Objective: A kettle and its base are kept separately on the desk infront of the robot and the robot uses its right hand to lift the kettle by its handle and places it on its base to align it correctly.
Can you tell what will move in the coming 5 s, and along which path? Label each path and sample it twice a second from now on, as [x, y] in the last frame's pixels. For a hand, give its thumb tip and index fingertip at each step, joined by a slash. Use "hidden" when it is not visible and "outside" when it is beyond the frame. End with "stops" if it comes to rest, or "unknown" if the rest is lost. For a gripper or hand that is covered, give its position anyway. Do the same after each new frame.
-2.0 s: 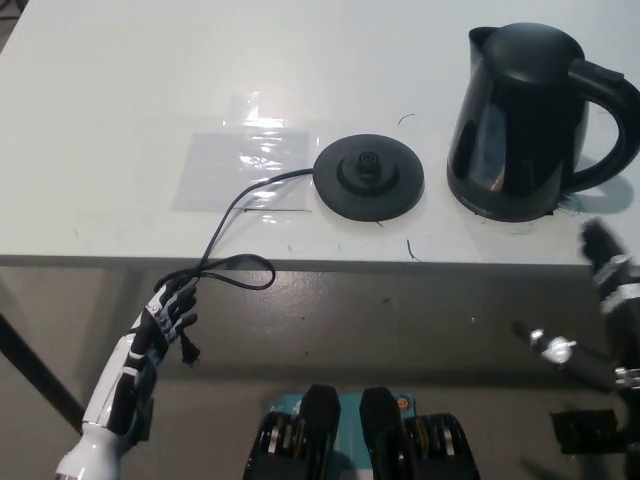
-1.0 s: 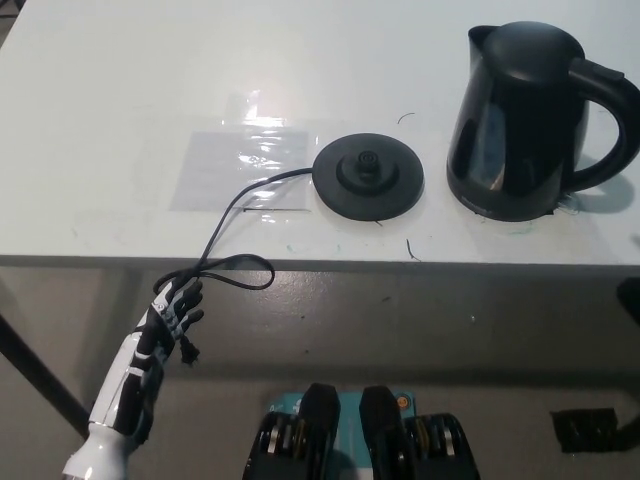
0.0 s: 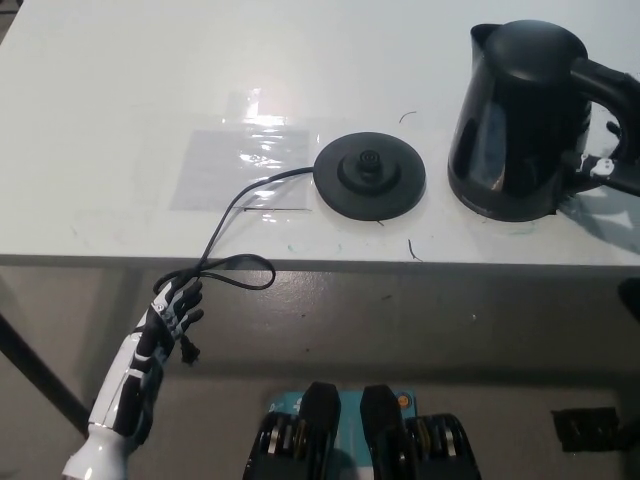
black electric kettle: [530, 124] [533, 122] [572, 119] [580, 83] [522, 49] [428, 75] [387, 91] [384, 92] [386, 90] [391, 97] [393, 106]
left robot hand: [177, 289]/[195, 274] [177, 287]/[195, 272] [175, 283]/[191, 268] [174, 280]/[190, 264] stops
right robot hand: [563, 157]/[610, 125] [600, 110]/[604, 98] outside outside [595, 36]/[600, 24] [505, 61]/[510, 48] [453, 72]/[458, 60] [447, 72]/[452, 61] [449, 69]/[453, 59] [458, 81]/[463, 70] [460, 94]/[466, 82]

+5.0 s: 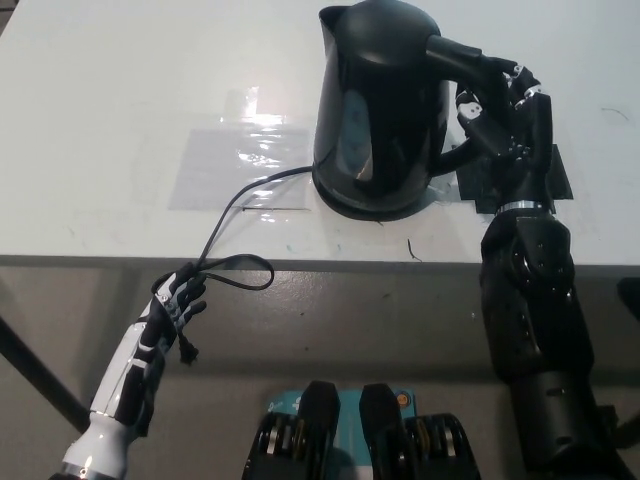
black electric kettle: [393, 106] [385, 105] [374, 111] [373, 112] [372, 111] [373, 109] [379, 109] [383, 113] [382, 113] stops
left robot hand: [175, 280]/[192, 263] [174, 279]/[191, 262] [174, 278]/[191, 261] [173, 277]/[190, 259] [173, 277]/[190, 260] [173, 275]/[189, 257] [172, 273]/[188, 254] [171, 272]/[187, 254] [171, 273]/[187, 254] [172, 276]/[189, 259] [171, 296]/[187, 280]
right robot hand: [460, 94]/[466, 82] [453, 87]/[459, 75] [438, 84]/[448, 64] [434, 82]/[457, 43] [427, 79]/[472, 20] [428, 81]/[462, 17] [448, 77]/[474, 15] [495, 62]/[521, 7] [531, 84]/[569, 5] [572, 221]/[621, 114] [557, 399]/[615, 302]

